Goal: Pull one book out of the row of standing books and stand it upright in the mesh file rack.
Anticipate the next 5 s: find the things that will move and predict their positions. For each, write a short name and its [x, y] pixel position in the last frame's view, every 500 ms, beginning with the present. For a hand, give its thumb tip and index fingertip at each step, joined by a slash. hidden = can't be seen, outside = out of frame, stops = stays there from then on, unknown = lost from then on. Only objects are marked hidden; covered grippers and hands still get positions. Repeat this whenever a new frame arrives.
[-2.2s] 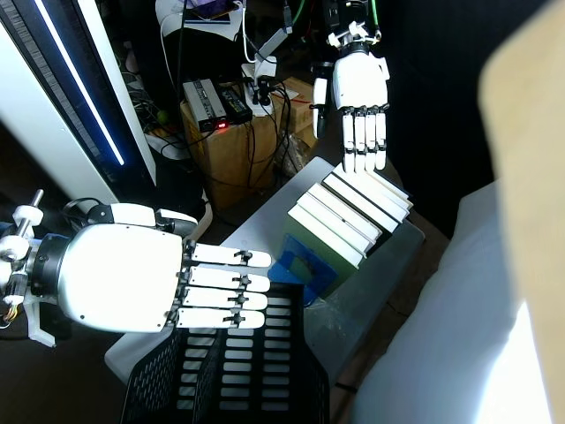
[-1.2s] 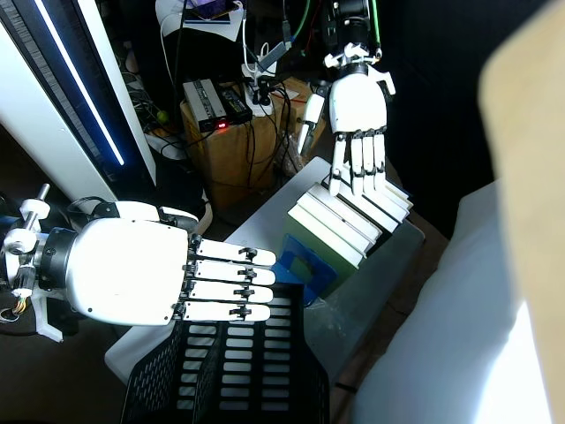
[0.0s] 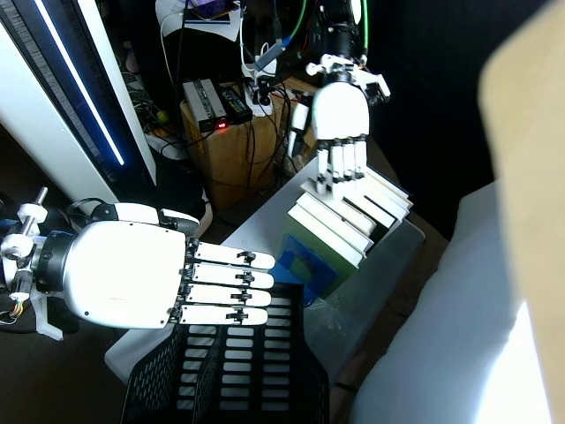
cream-white book: [334, 217] [313, 205] [299, 199] stops
left robot hand: [198, 224]/[274, 261] [197, 227]/[272, 265] [196, 229]/[270, 268] [196, 226]/[270, 260] [202, 206]/[276, 224] [236, 174]/[294, 175] [266, 152]/[318, 144] [277, 144]/[330, 133] [279, 144]/[329, 129] [282, 144]/[328, 124] [281, 149]/[325, 130]
right robot hand: [290, 156]/[320, 193] [267, 139]/[293, 178] [250, 125]/[271, 167] [253, 118]/[276, 160] [295, 114]/[334, 149] [327, 112]/[378, 134] [345, 110]/[400, 124] [352, 108]/[407, 120] [356, 108]/[409, 120] [360, 107]/[412, 119] [362, 106]/[414, 117]

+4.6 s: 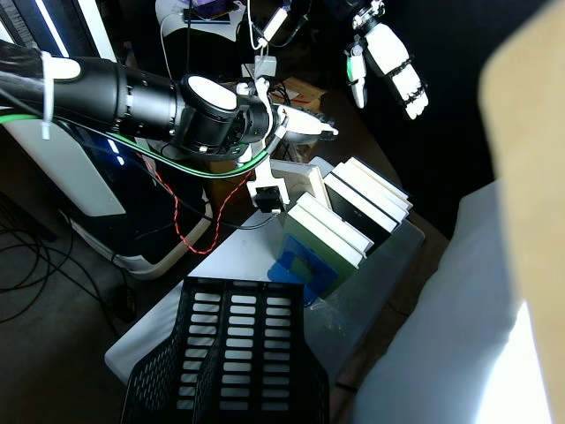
cream-white book: [296, 197] [296, 197] [296, 197] [296, 197] [297, 198] [297, 199] [299, 201] [301, 202] [303, 203] [306, 204] [308, 204]
left robot hand: [282, 144]/[328, 124] [280, 150]/[324, 132] [278, 156]/[321, 141] [277, 161]/[320, 148] [277, 167]/[320, 155] [277, 172]/[321, 161] [277, 175]/[322, 164] [278, 176]/[323, 166] [279, 178]/[325, 167] [280, 179]/[328, 168] [280, 181]/[330, 170]
right robot hand: [361, 107]/[412, 118] [362, 106]/[414, 116] [363, 105]/[416, 114] [364, 104]/[417, 113] [364, 104]/[417, 114] [364, 104]/[417, 114] [365, 107]/[418, 118] [366, 112]/[420, 125] [366, 117]/[421, 131] [368, 117]/[424, 131] [377, 115]/[423, 132]

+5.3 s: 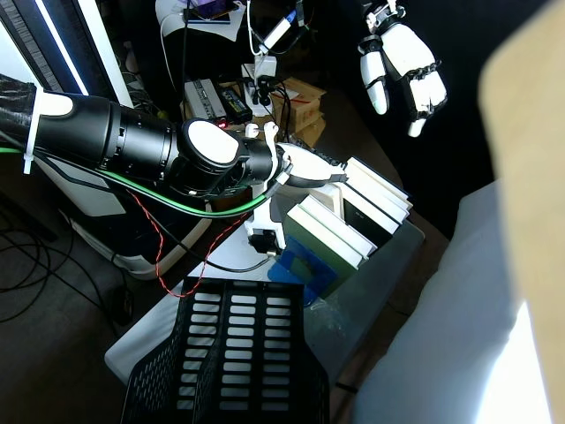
left robot hand: [281, 181]/[332, 171] [282, 184]/[327, 178] [286, 187]/[313, 183] [286, 187]/[313, 183] [286, 187]/[313, 183] [286, 187]/[313, 183] [282, 175]/[328, 168] [278, 173]/[335, 155] [274, 172]/[335, 153] [279, 179]/[338, 161] [288, 189]/[313, 184]
right robot hand: [381, 113]/[412, 135] [376, 116]/[435, 127] [375, 114]/[435, 124] [375, 114]/[435, 124] [375, 114]/[435, 124] [375, 114]/[435, 124] [373, 115]/[433, 125] [373, 116]/[431, 127] [373, 116]/[432, 127] [373, 116]/[428, 129] [373, 110]/[432, 122]

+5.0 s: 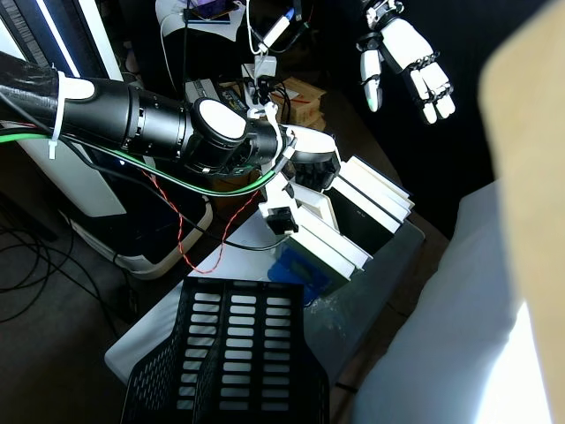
left robot hand: [288, 189]/[313, 184] [288, 189]/[313, 184] [285, 186]/[319, 183] [282, 183]/[325, 182] [279, 180]/[331, 174] [277, 177]/[337, 163] [274, 173]/[343, 153] [281, 170]/[346, 151] [284, 152]/[330, 137] [286, 148]/[330, 131] [285, 157]/[328, 141]
right robot hand: [373, 110]/[432, 122] [374, 110]/[433, 122] [374, 111]/[433, 122] [374, 111]/[433, 122] [374, 112]/[432, 123] [373, 113]/[431, 124] [373, 114]/[430, 125] [369, 109]/[428, 117] [351, 95]/[408, 98] [357, 83]/[413, 82] [357, 83]/[413, 82]

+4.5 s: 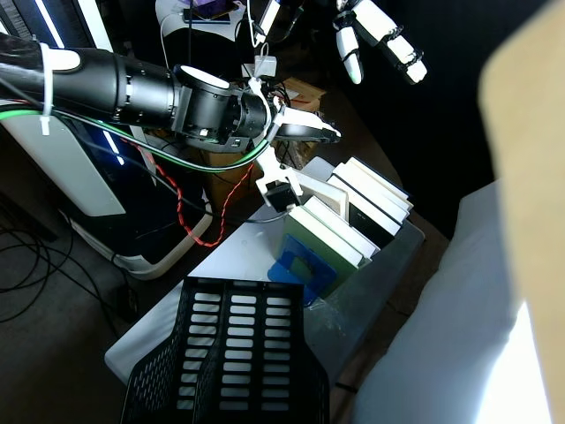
left robot hand: [286, 148]/[330, 131] [285, 157]/[328, 141] [283, 165]/[325, 150] [282, 173]/[324, 159] [280, 178]/[325, 167] [281, 181]/[326, 171] [282, 182]/[321, 173] [284, 183]/[316, 174] [285, 185]/[311, 176] [284, 182]/[309, 175] [282, 180]/[307, 173]
right robot hand: [357, 83]/[413, 82] [357, 83]/[413, 82] [358, 83]/[413, 82] [359, 83]/[414, 82] [361, 82]/[418, 81] [363, 84]/[421, 83] [369, 86]/[425, 90] [376, 88]/[428, 99] [382, 90]/[431, 109] [380, 92]/[430, 109] [377, 93]/[430, 110]

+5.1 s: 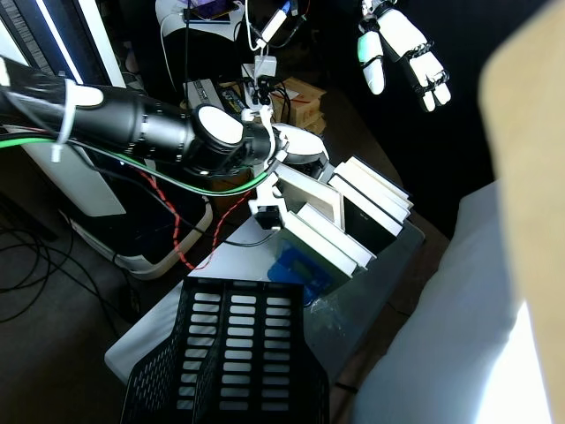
cream-white book: [310, 202] [310, 199] [311, 196] [323, 196] [339, 207] [339, 230] [329, 253] [313, 273] [303, 281] [299, 310] [296, 344]
left robot hand: [282, 179]/[306, 173] [280, 178]/[306, 170] [278, 177]/[306, 166] [285, 179]/[315, 167] [302, 183]/[339, 170] [305, 196]/[345, 185] [293, 216]/[331, 208] [283, 240]/[326, 235] [282, 255]/[323, 254] [281, 282]/[323, 282] [280, 313]/[324, 312]
right robot hand: [377, 94]/[430, 110] [371, 102]/[427, 114] [364, 110]/[423, 118] [362, 114]/[422, 122] [362, 115]/[422, 124] [360, 115]/[419, 125] [356, 113]/[414, 125] [356, 113]/[414, 123] [350, 112]/[407, 124] [350, 110]/[406, 122] [351, 108]/[408, 119]

